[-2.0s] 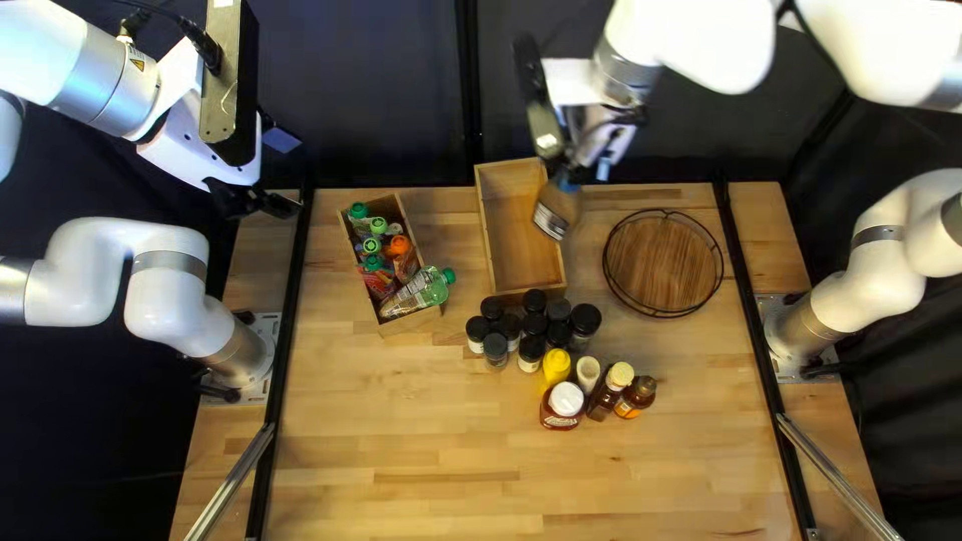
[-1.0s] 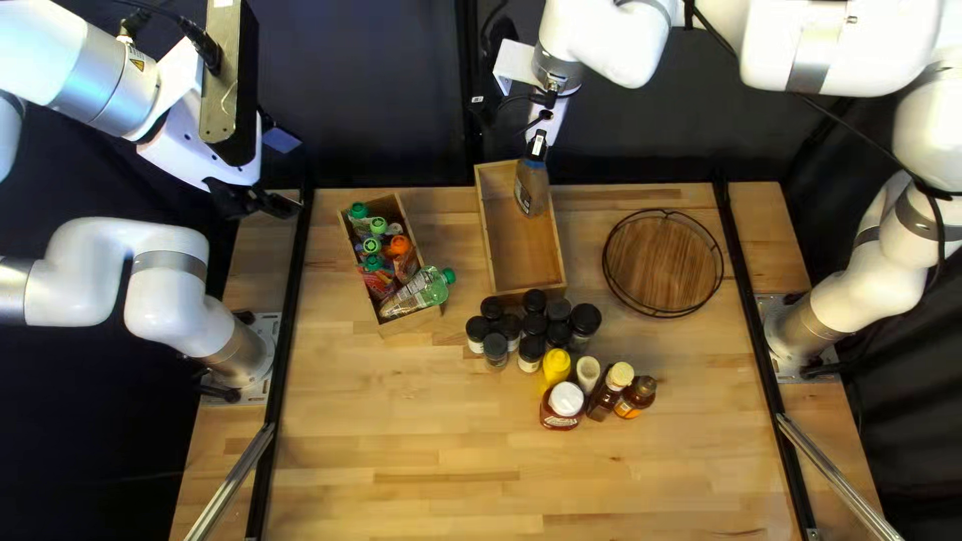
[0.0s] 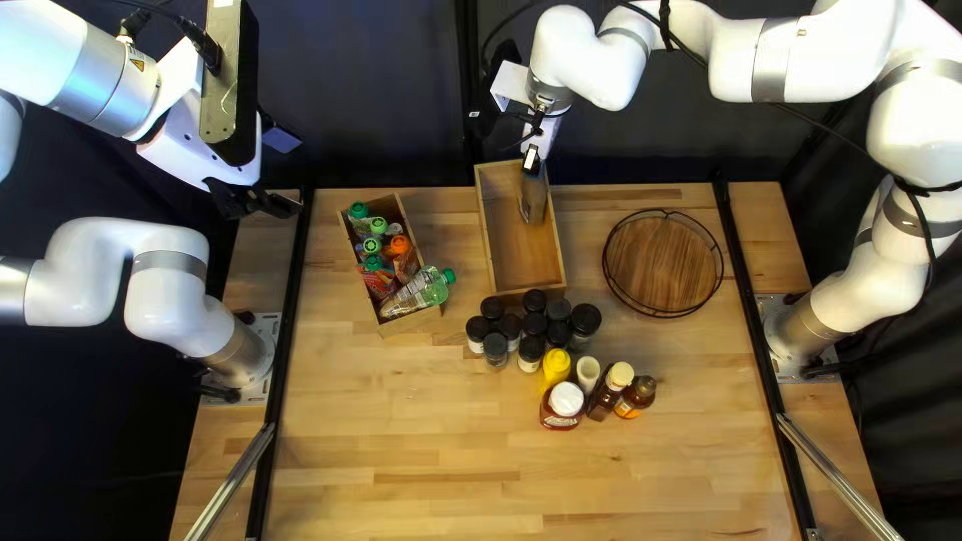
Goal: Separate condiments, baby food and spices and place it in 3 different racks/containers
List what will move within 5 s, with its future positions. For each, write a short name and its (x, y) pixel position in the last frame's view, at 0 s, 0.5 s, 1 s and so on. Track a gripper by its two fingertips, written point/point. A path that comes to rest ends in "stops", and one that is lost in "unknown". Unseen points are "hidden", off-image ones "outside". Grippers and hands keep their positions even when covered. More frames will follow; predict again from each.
dark sauce bottle with cream cap: (609, 392) (609, 392) (609, 392) (609, 392) (609, 392) (610, 392) (613, 380) (617, 337) (576, 277) (515, 221) (502, 200)
robot's right gripper: (528, 174)/(543, 136) (542, 185)/(554, 142) (597, 299)/(600, 245) (612, 378)/(620, 319) (619, 398)/(627, 341) (615, 374)/(615, 374) (626, 373)/(626, 373) (644, 336)/(644, 336) (579, 232)/(579, 232) (510, 177)/(510, 177) (503, 163)/(503, 163)

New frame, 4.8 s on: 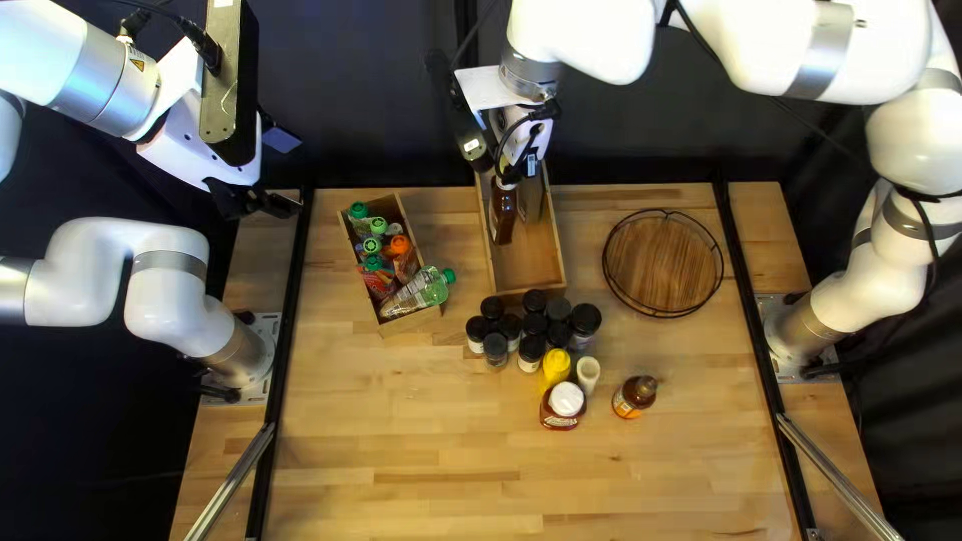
dark sauce bottle with cream cap: (504, 206) (500, 193) (497, 180) (495, 180) (493, 188) stops
brown bottle with orange label: (634, 397) (634, 397) (634, 397) (634, 397) (634, 397) (634, 397) (634, 397) (634, 397) (634, 397) (623, 375) (590, 316)
robot's right gripper: (506, 170)/(506, 170) (502, 158)/(502, 158) (497, 149)/(497, 149) (494, 159)/(489, 144) (499, 171)/(486, 132) (544, 206)/(528, 161) (625, 345)/(605, 289) (653, 391)/(645, 333) (653, 404)/(648, 349) (646, 380)/(646, 380) (659, 323)/(659, 323)

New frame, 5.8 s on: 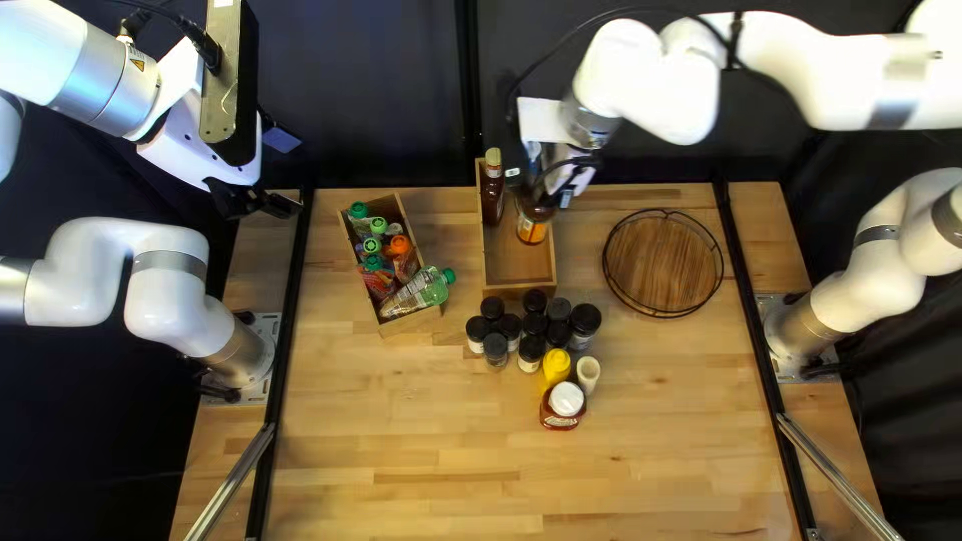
brown bottle with orange label: (535, 216) (530, 221) (528, 228) (531, 243) (535, 255) stops
robot's right gripper: (541, 192)/(541, 192) (531, 199)/(531, 199) (534, 205)/(534, 205) (537, 230)/(532, 188) (566, 253)/(556, 206) (598, 347)/(585, 293) (619, 401)/(605, 344) (607, 401)/(578, 349) (590, 427)/(569, 371) (581, 435)/(562, 379) (574, 427)/(559, 377)

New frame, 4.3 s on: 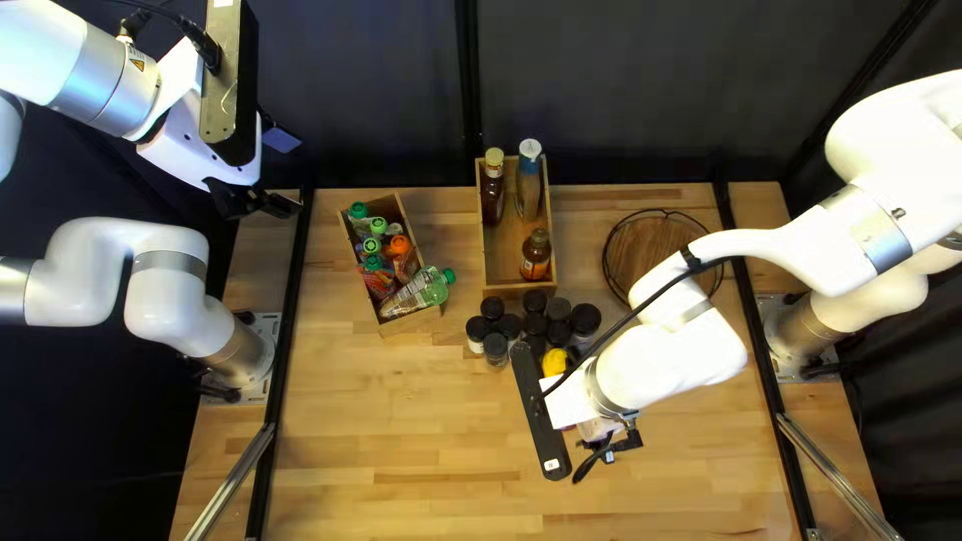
red ketchup bottle: hidden hidden hidden hidden (507, 255) (494, 225) (493, 216) (500, 221) (506, 226) (507, 231) (507, 236)
robot's right gripper: (583, 437)/(565, 381) (577, 431)/(560, 376) (564, 402)/(563, 399) (560, 385)/(560, 384) (525, 259)/(525, 259) (489, 190)/(489, 190) (494, 195)/(494, 195) (502, 204)/(502, 204) (506, 210)/(506, 210) (489, 230)/(520, 195) (499, 239)/(530, 198)

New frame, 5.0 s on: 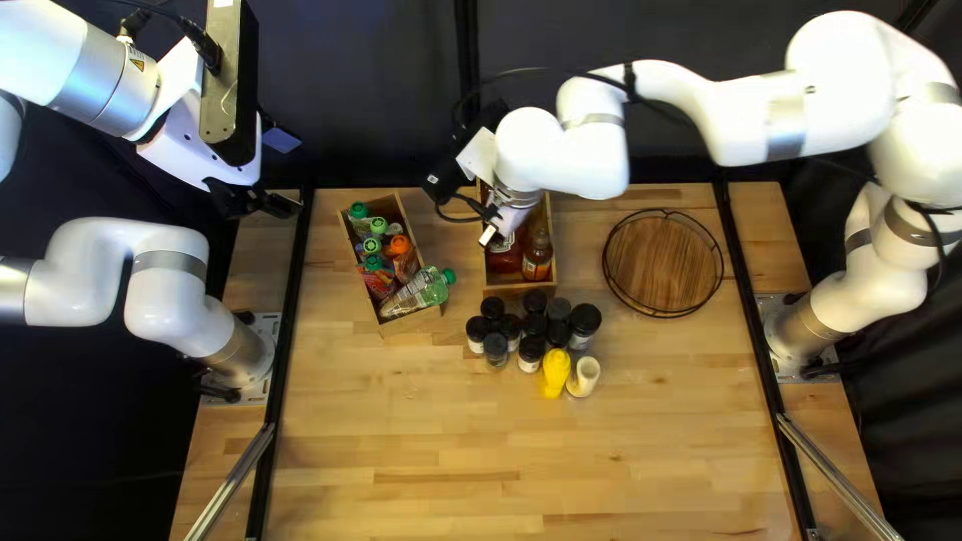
yellow mustard bottle: (555, 371) (555, 371) (555, 371) (555, 371) (555, 371) (546, 322) (538, 272) (529, 223) (530, 197) (538, 199) (536, 204)
robot's right gripper: (497, 237)/(529, 197) (532, 317)/(556, 267) (545, 377)/(564, 325) (539, 377)/(557, 329) (544, 378)/(564, 332) (555, 357)/(555, 357) (557, 304)/(557, 303) (534, 197)/(535, 196) (537, 177)/(538, 176) (543, 182)/(543, 182) (538, 186)/(539, 186)

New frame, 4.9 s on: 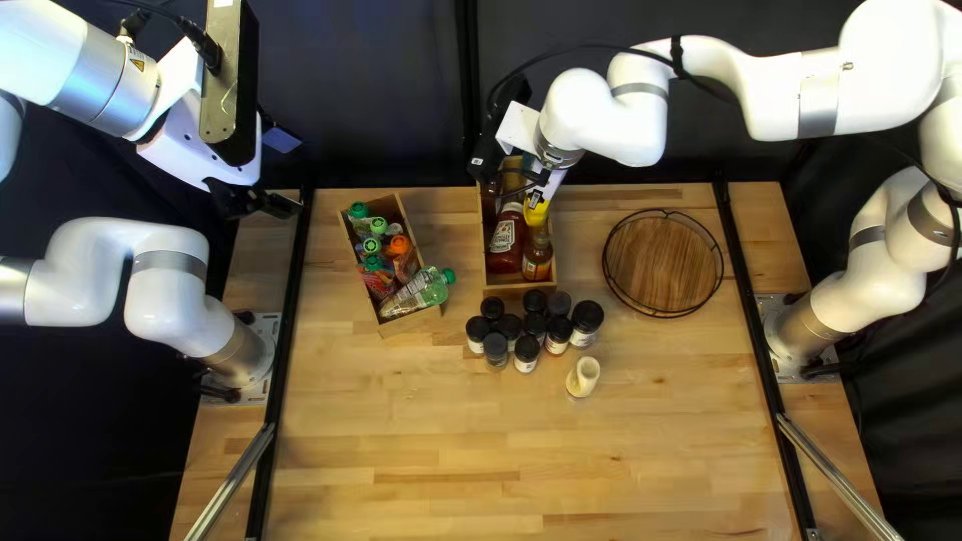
yellow mustard bottle: (537, 203) (534, 212) (539, 222) stops
cream squeeze bottle: (585, 377) (585, 377) (585, 377) (585, 377) (585, 377) (585, 377) (585, 377) (587, 377) (573, 353) (523, 281) (500, 239)
robot's right gripper: (539, 185)/(539, 185) (530, 208)/(544, 167) (532, 209)/(546, 165) (564, 262)/(572, 215) (589, 367)/(602, 315) (573, 393)/(609, 355) (584, 374)/(586, 373) (595, 374)/(595, 374) (587, 346)/(587, 346) (525, 248)/(525, 248) (504, 201)/(504, 201)

